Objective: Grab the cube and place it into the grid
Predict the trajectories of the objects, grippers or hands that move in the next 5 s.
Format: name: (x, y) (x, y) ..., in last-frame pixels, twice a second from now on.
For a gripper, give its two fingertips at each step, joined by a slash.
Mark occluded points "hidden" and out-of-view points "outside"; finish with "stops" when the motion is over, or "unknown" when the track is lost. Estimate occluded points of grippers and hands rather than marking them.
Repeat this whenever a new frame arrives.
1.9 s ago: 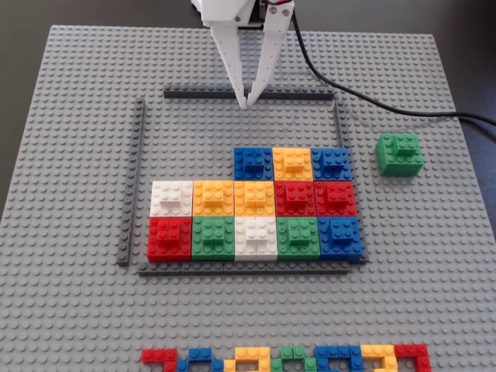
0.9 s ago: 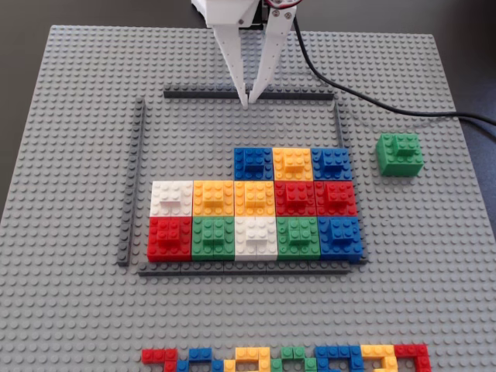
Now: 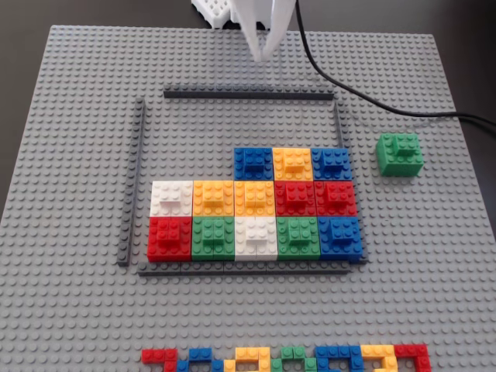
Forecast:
white robot gripper: (258, 61)/(264, 60) (301, 28)/(307, 26) (377, 32)/(383, 30) (425, 86)/(432, 83) (411, 123)/(460, 125) (394, 137)/(452, 140) (388, 148)/(445, 150) (388, 148)/(443, 150) (388, 146)/(442, 149) (392, 143)/(447, 146) (394, 147)/(446, 149)

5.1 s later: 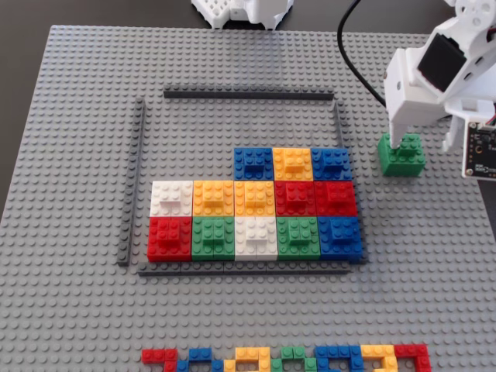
green toy brick cube: (401, 154) (401, 154) (406, 135) (411, 115) (350, 81) (249, 91) (205, 124) (205, 143) (213, 158) (214, 162) (212, 163)
white robot gripper: (394, 148)/(446, 150) (394, 147)/(425, 146) (399, 126)/(428, 125) (404, 106)/(432, 103) (339, 65)/(370, 62) (234, 74)/(266, 74) (191, 111)/(221, 110) (191, 132)/(221, 131) (199, 148)/(228, 147) (199, 153)/(232, 153) (197, 156)/(235, 156)

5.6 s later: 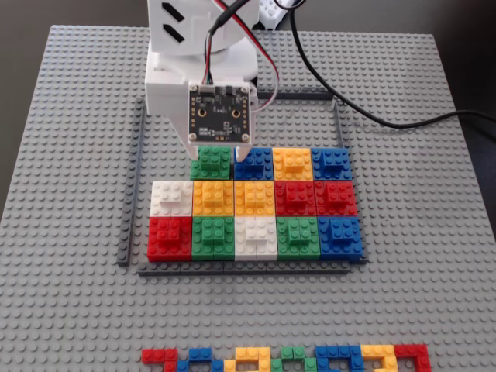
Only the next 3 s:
white robot gripper: (195, 160)/(239, 160) (208, 107)/(236, 106) (222, 54)/(232, 52) (239, 43)/(247, 39) (243, 65)/(250, 61) (245, 87)/(251, 84) (246, 109)/(252, 106)

